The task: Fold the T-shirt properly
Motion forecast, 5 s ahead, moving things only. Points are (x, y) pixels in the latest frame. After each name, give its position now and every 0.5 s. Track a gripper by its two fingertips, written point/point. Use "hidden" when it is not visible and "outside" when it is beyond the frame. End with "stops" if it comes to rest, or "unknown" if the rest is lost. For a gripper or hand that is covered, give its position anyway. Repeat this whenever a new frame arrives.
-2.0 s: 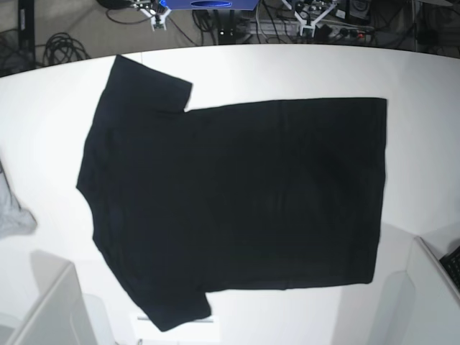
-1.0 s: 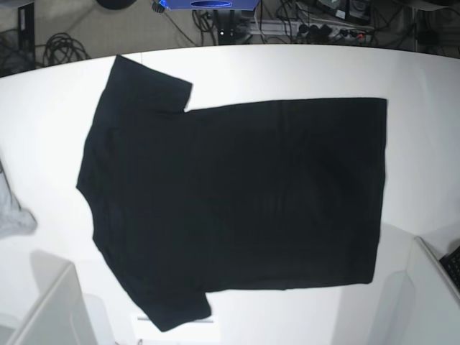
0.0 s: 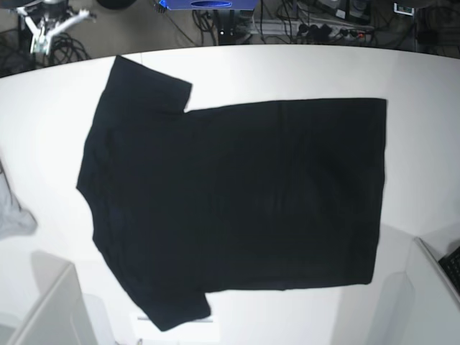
black T-shirt: (223, 192) (223, 192) (223, 192) (223, 192) (223, 192) (223, 192) (224, 189) (226, 174) (224, 168) (225, 178) (229, 194)
robot's left gripper: (401, 24)/(401, 24) (403, 99)/(403, 99) (433, 112)/(398, 114) (430, 98)/(400, 102) (406, 98)/(377, 101) (383, 116)/(358, 121) (364, 117)/(363, 117) (373, 95)/(372, 95) (378, 113)/(377, 113) (376, 134)/(375, 134) (375, 152)/(374, 152)
robot's right gripper: (47, 47)/(47, 47) (69, 104)/(68, 104) (93, 93)/(73, 88) (114, 99)/(95, 95) (127, 95)/(114, 94) (127, 94)/(119, 93) (122, 91)/(122, 91) (118, 63)/(118, 63) (108, 86)/(108, 86) (101, 121)/(100, 122) (119, 165)/(119, 165)

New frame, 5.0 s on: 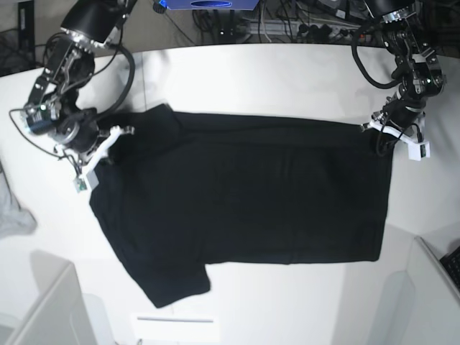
black T-shirt: (229, 194) (233, 199) (233, 200) (233, 200) (233, 200) (233, 200) (233, 200) (233, 200) (233, 200) (236, 187) (239, 154)
robot's left gripper: (375, 152)/(374, 152) (382, 165)/(380, 165) (370, 179)/(368, 179) (368, 181)/(367, 182) (402, 184)/(372, 195) (423, 133)/(398, 149) (411, 129)/(391, 147) (402, 151)/(386, 171) (388, 157)/(386, 159) (404, 137)/(403, 138) (407, 89)/(406, 90)
robot's right gripper: (119, 165)/(119, 165) (132, 186)/(131, 186) (136, 193)/(135, 193) (133, 195)/(133, 195) (96, 216)/(82, 210) (70, 164)/(55, 150) (95, 136)/(84, 120) (100, 151)/(91, 135) (100, 144)/(97, 139) (80, 148)/(79, 147) (83, 107)/(82, 106)

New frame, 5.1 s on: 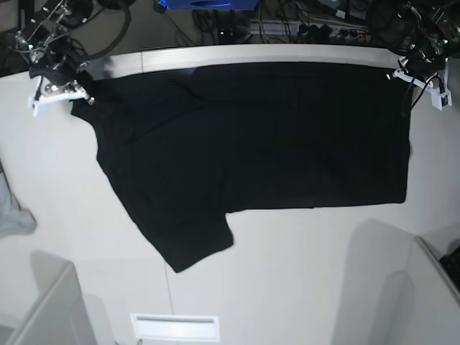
black T-shirt: (239, 146) (240, 140) stops
robot's left gripper: (406, 87)/(405, 88) (406, 87)/(405, 87) (435, 76)/(419, 85) (454, 134)/(435, 141) (440, 175)/(420, 180) (420, 203)/(400, 205) (421, 200)/(400, 202) (415, 195)/(380, 198) (409, 197)/(376, 204) (387, 198)/(386, 198) (394, 216)/(393, 217)
robot's right gripper: (83, 104)/(82, 103) (85, 95)/(84, 94) (74, 94)/(64, 79) (72, 164)/(59, 150) (95, 198)/(80, 187) (134, 236)/(118, 228) (152, 233)/(136, 228) (143, 227)/(143, 227) (143, 226)/(142, 226) (139, 223)/(138, 223) (129, 234)/(129, 234)

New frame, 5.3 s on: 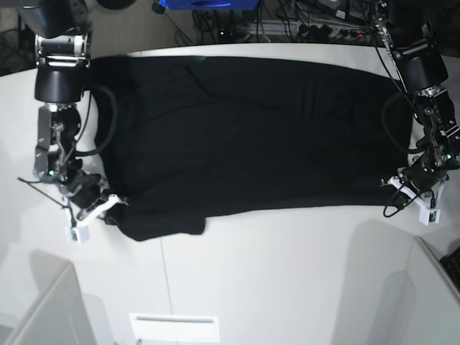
black T-shirt: (243, 139) (242, 128) (241, 116) (243, 110) (245, 105) (249, 100) (249, 99) (249, 100) (246, 125) (243, 148) (244, 148)
robot's left gripper: (395, 203)/(394, 203) (402, 188)/(401, 188) (400, 169)/(399, 169) (401, 164)/(400, 164) (398, 144)/(397, 144) (406, 134)/(405, 134) (438, 132)/(406, 130) (395, 115)/(395, 115) (389, 149)/(388, 149) (406, 179)/(405, 179) (433, 153)/(411, 165)
robot's right gripper: (118, 227)/(117, 227) (102, 207)/(101, 207) (94, 173)/(93, 173) (95, 143)/(95, 143) (110, 106)/(109, 106) (108, 97)/(107, 97) (104, 107)/(93, 104) (117, 118)/(117, 118) (108, 155)/(108, 155) (95, 197)/(95, 197) (100, 142)/(100, 142)

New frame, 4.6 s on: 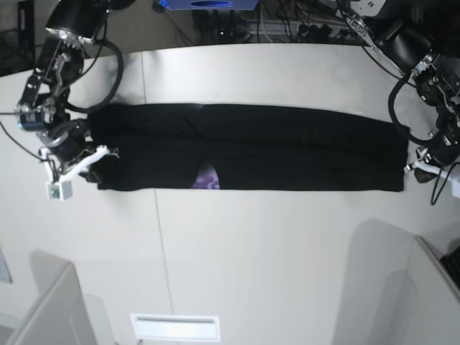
black T-shirt: (243, 148) (244, 148) (244, 148) (255, 148) (267, 151) (248, 149) (235, 149) (226, 149) (220, 149) (217, 149) (216, 149)
robot's left gripper: (417, 181)/(417, 181) (432, 149)/(406, 166) (399, 167)/(374, 179) (394, 164)/(392, 165) (414, 168)/(412, 169) (358, 168)/(355, 168) (312, 172)/(309, 172) (267, 169)/(264, 169) (257, 168)/(254, 168) (253, 166)/(250, 166) (236, 171)/(233, 171)
robot's right gripper: (98, 188)/(98, 188) (103, 138)/(103, 138) stops

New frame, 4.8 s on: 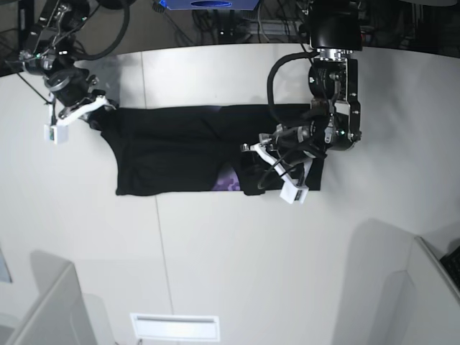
robot's left gripper: (245, 169)/(243, 169) (233, 172)/(230, 172) (227, 169)/(224, 169) (227, 164)/(224, 164) (227, 177)/(224, 177) (227, 178)/(213, 178) (199, 190)/(181, 190) (381, 148)/(381, 148) (394, 139)/(394, 139) (357, 157)/(357, 157) (303, 161)/(303, 161)
robot's right gripper: (101, 134)/(101, 134) (104, 142)/(104, 142) (115, 155)/(115, 155) (114, 156)/(114, 156) (114, 156)/(114, 156) (114, 156)/(114, 156) (111, 159)/(111, 159) (109, 184)/(91, 173) (108, 170)/(92, 158) (152, 159)/(134, 155) (141, 158)/(138, 158)

